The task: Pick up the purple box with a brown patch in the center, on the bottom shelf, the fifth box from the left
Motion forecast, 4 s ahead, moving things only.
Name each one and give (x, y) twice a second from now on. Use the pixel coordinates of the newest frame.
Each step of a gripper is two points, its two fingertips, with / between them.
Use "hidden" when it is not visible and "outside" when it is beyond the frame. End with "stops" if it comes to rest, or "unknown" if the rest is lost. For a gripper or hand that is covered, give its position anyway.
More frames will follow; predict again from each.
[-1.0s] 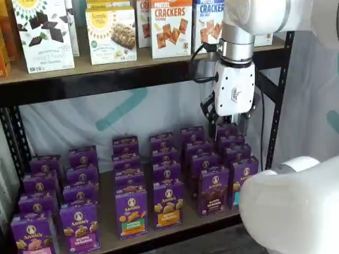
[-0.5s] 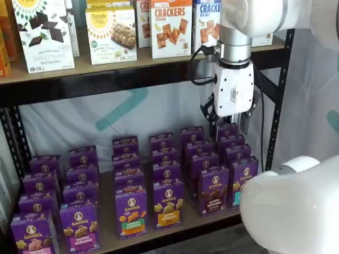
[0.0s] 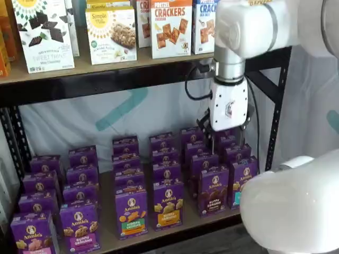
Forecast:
white two-finger gripper with black fingers: (212, 155)/(241, 148) (209, 173)/(236, 166) (206, 185)/(231, 178) (204, 185)/(228, 178) (202, 182)/(225, 176) (204, 179)/(225, 172) (204, 176)/(224, 171) stops

